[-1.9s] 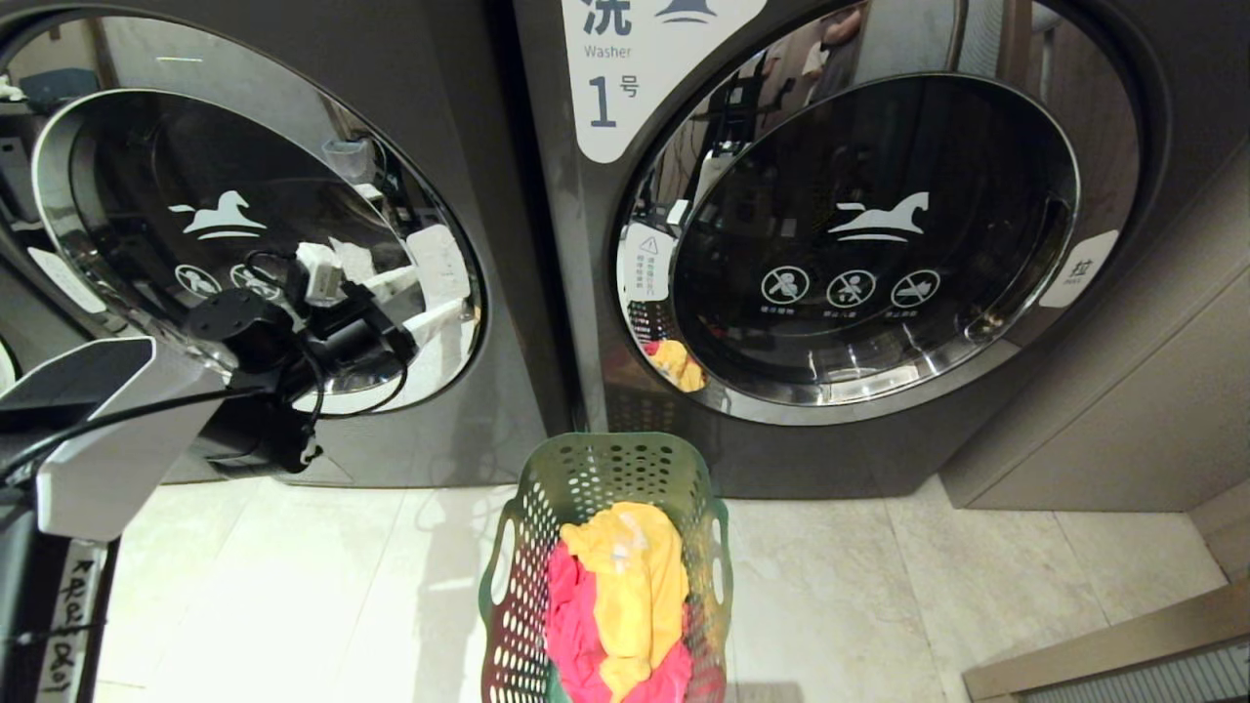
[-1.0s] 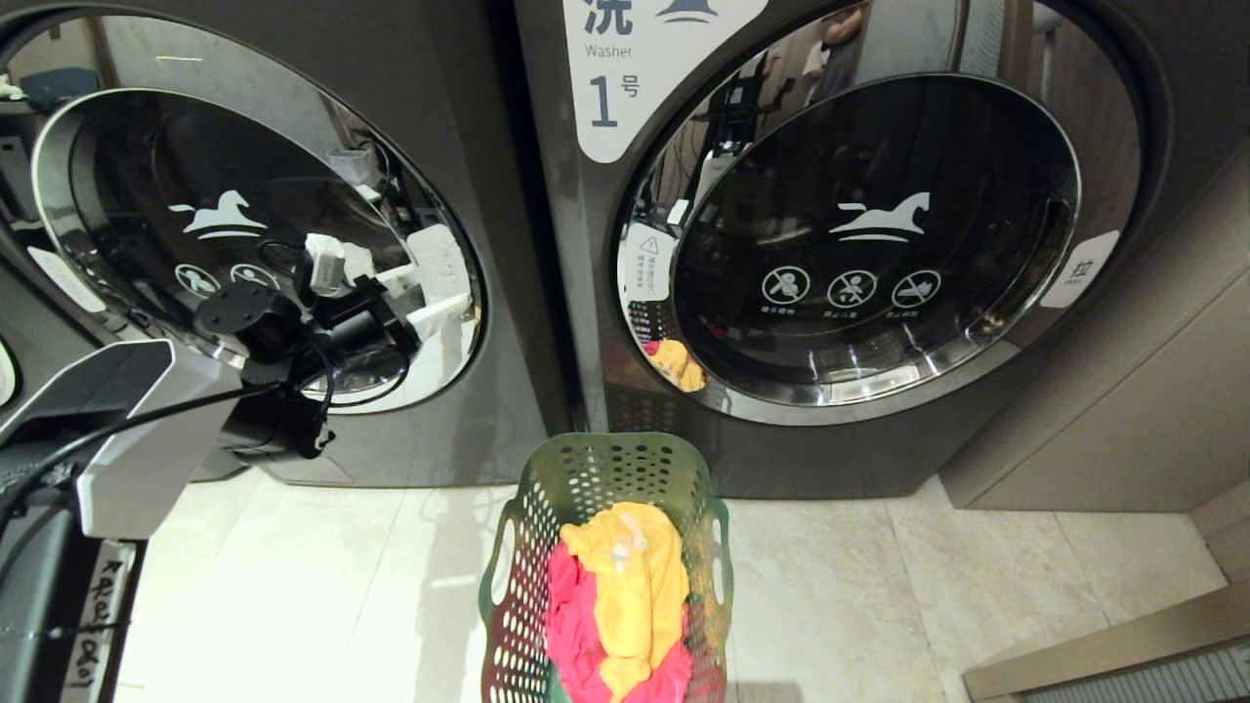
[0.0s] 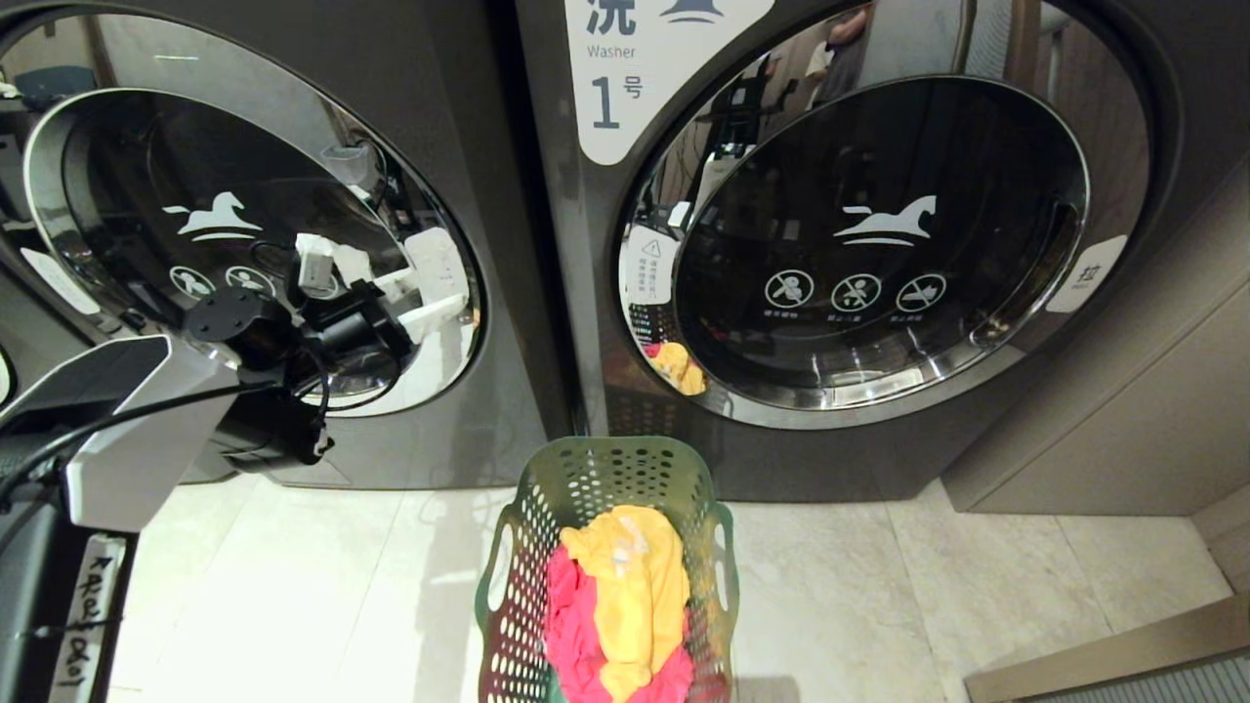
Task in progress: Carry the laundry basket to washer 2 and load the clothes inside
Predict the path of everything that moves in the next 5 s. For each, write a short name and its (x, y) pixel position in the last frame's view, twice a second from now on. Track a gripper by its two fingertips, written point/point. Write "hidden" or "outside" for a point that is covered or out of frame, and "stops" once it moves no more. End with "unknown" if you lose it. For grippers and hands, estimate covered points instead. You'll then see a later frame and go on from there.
robot's left gripper: (483, 283)/(500, 323) (485, 290)/(500, 331) (487, 301)/(500, 343) (479, 302)/(492, 343) (407, 296)/(423, 333) (361, 287)/(380, 321) (226, 212)/(246, 247) (155, 239)/(163, 260) (312, 265)/(320, 278) (365, 289)/(377, 307) (395, 290)/(410, 312)

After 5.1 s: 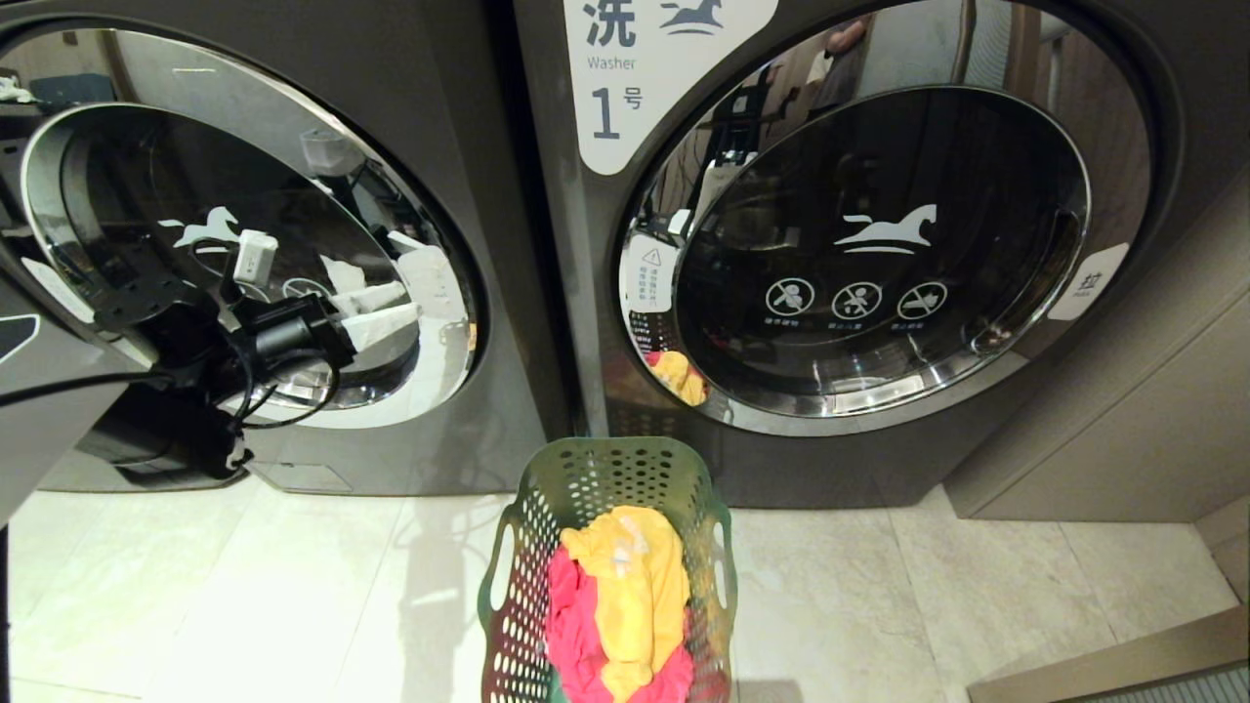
round glass washer door: (221, 230) (221, 230) (221, 230) (221, 230) (210, 237) (180, 265) (136, 338) (83, 437) (38, 486) (19, 498) (14, 495)
robot's left gripper: (398, 292)/(416, 314) (406, 291)/(426, 314) (415, 291)/(435, 315) (420, 288)/(436, 314) (410, 294)/(424, 323) (147, 293)/(167, 317) outside outside outside outside outside

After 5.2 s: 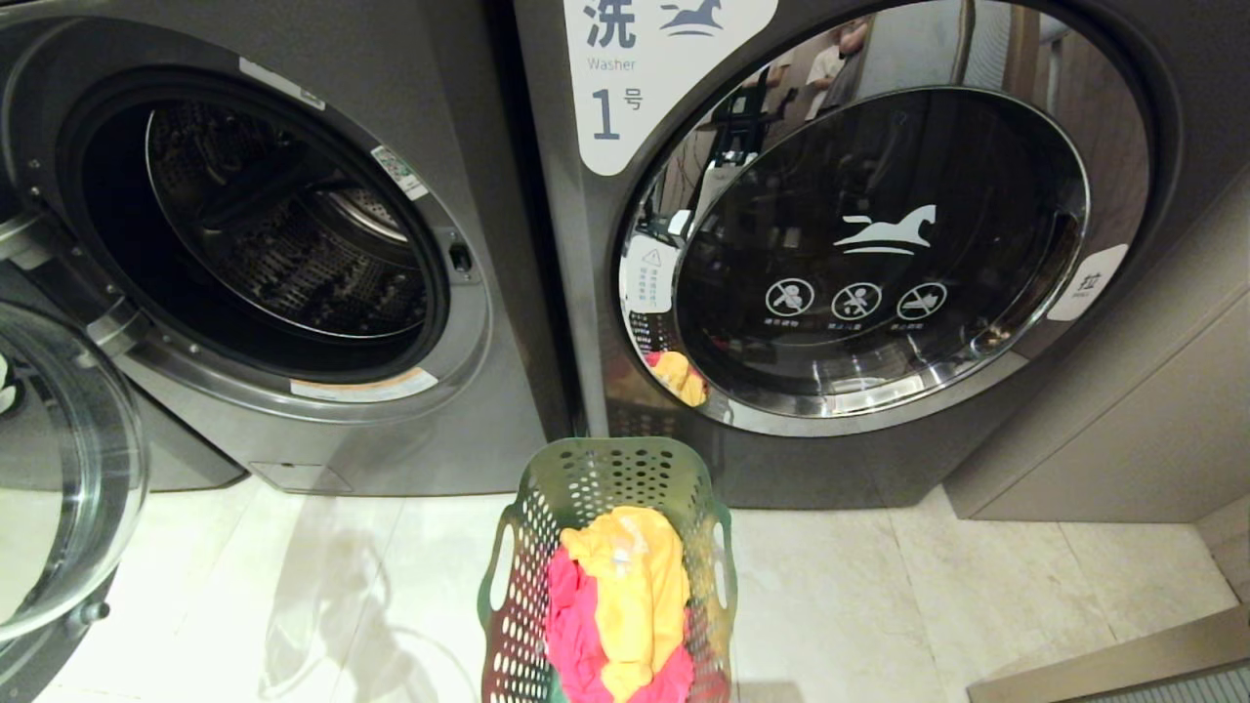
round glass washer door: (12, 492) (8, 476) (6, 458) (6, 435) (8, 416) (8, 400) (8, 393) (8, 393) (8, 392) (13, 394) (28, 393)
yellow garment: (633, 592) (633, 592) (633, 592) (633, 592) (633, 592) (633, 592) (633, 592) (633, 592) (633, 592) (657, 592) (709, 592)
pink-red garment: (600, 644) (600, 644) (600, 644) (600, 644) (600, 644) (600, 644) (600, 644) (600, 644) (600, 644) (622, 643) (671, 640)
robot's left gripper: outside outside outside (105, 449)/(110, 448) (133, 676)/(138, 677) outside outside stops

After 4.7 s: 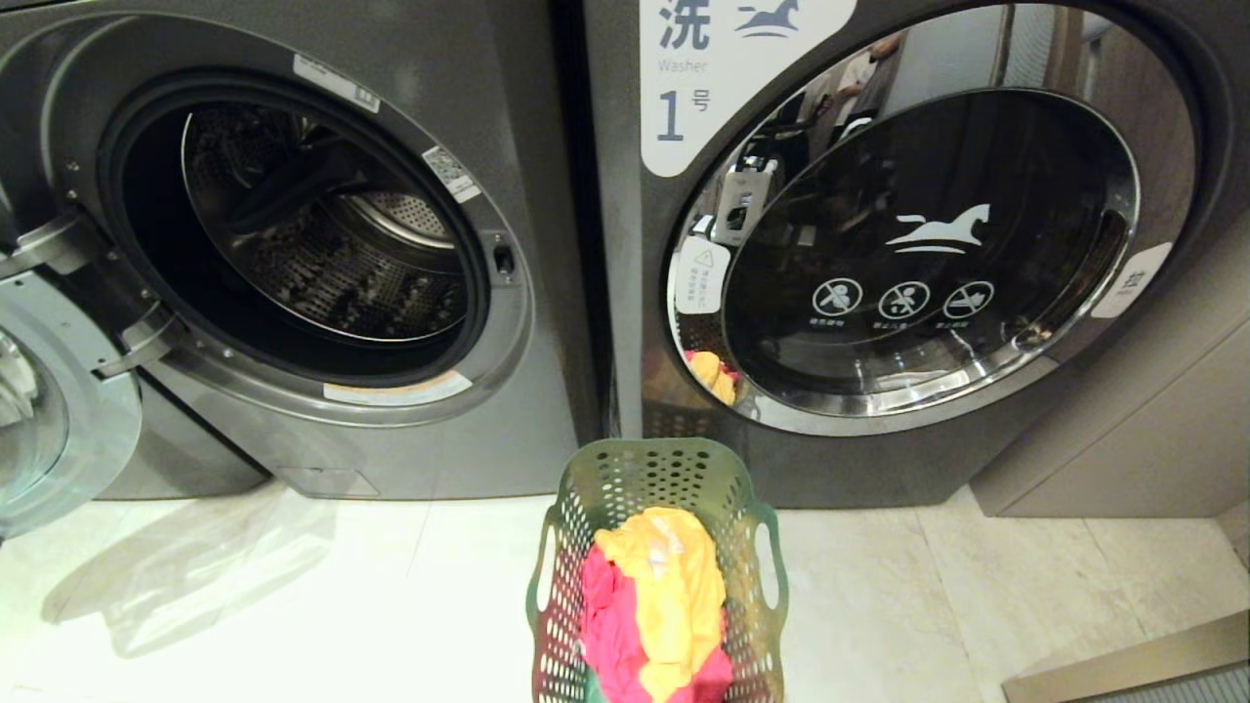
round glass washer door: (16, 396) (34, 391) (62, 386) (83, 384) (96, 382) (106, 381) (94, 414) (83, 433) (65, 441) (41, 444) (21, 452)
yellow garment: (670, 592) (728, 592) (790, 590) (828, 590) (850, 591) (865, 592) (869, 609) (873, 620) (879, 612) (887, 592) (894, 579)
pink-red garment: (635, 642) (690, 639) (758, 639) (800, 639) (824, 640) (840, 641) (844, 658) (846, 666) (852, 661) (859, 646) (866, 636)

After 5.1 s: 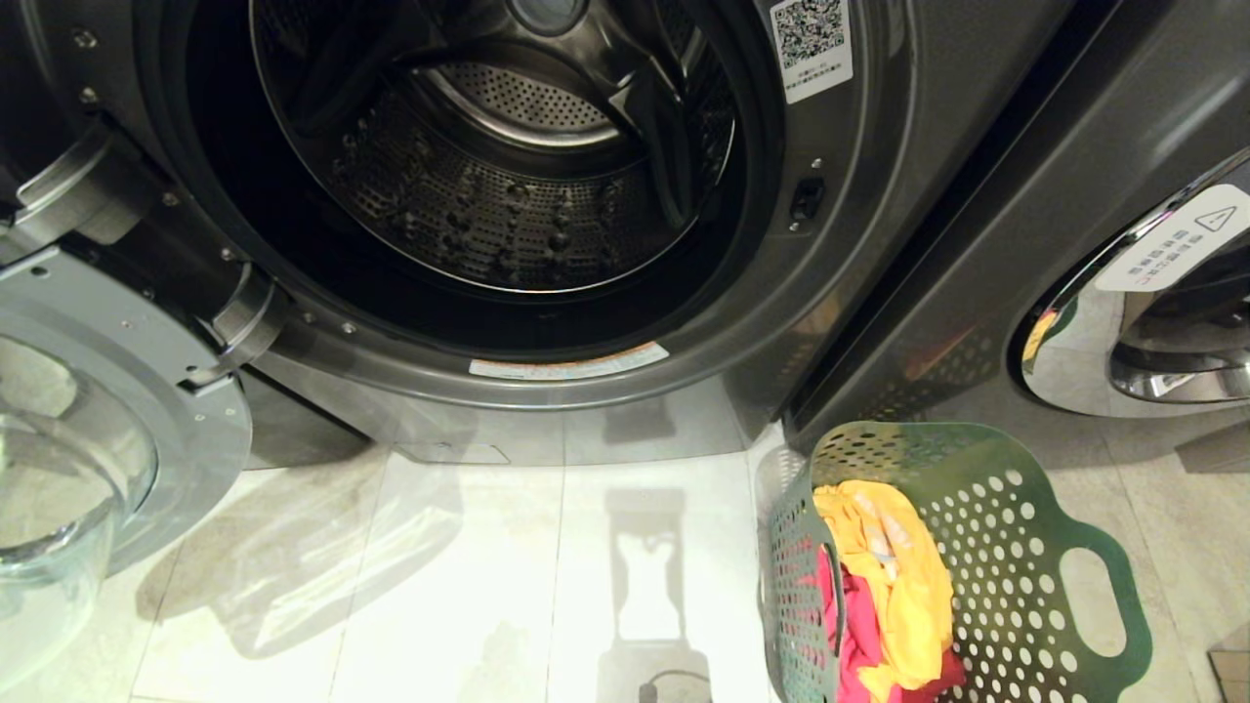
robot's right gripper: outside outside (1131, 621)/(1135, 622) (1027, 640)/(1030, 641) (973, 618)/(1007, 624) (922, 610)/(976, 606) (899, 604)/(957, 598) (879, 607)/(936, 599) (864, 611)/(917, 607) (859, 621)/(904, 617) (858, 631)/(898, 628)

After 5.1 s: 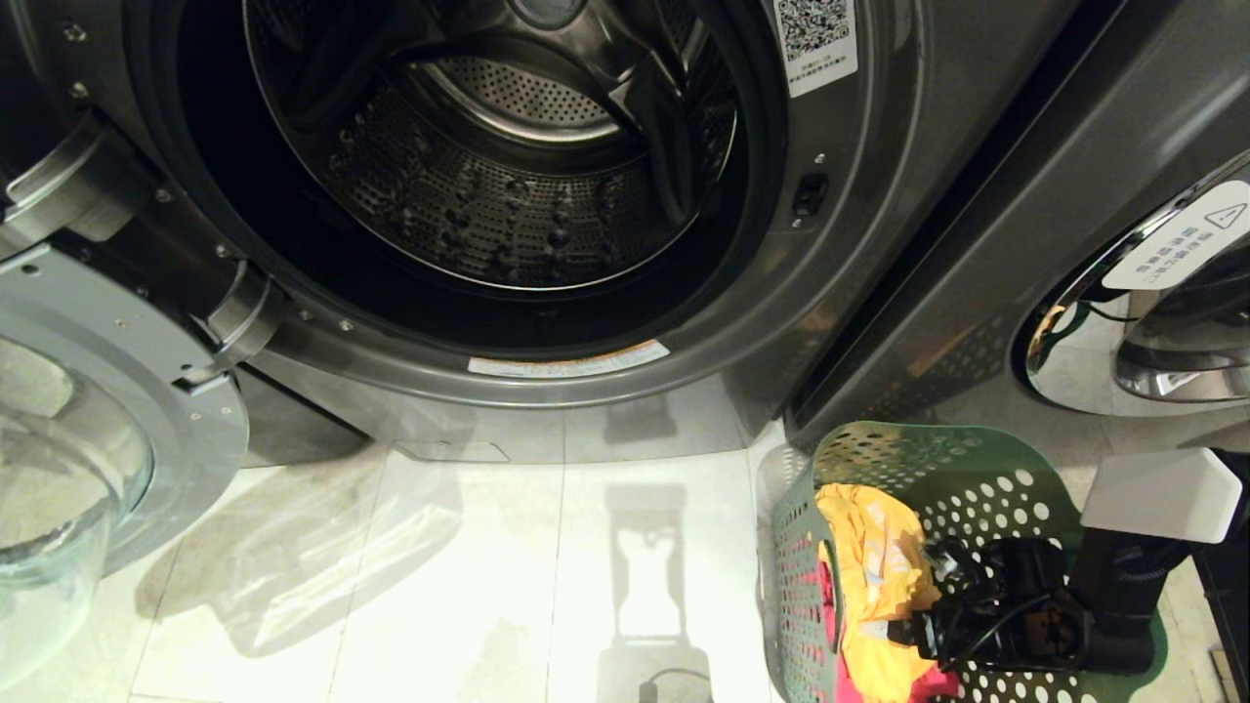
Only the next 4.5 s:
yellow garment: (879, 588) (879, 588) (885, 590) (921, 593) (956, 599) (1022, 581) (1076, 557) (1119, 543) (1162, 529) (1169, 525)
pink-red garment: (863, 646) (863, 646) (867, 646) (883, 648) (902, 658) (927, 624) (974, 618) (1012, 626) (1050, 634) (1056, 639)
robot's right gripper: (861, 632)/(896, 629) (877, 629)/(880, 629) (891, 625)/(895, 625) (943, 624)/(948, 623) (1004, 660)/(1010, 659) (1071, 618)/(1079, 616) (1175, 551)/(1184, 548) outside outside outside

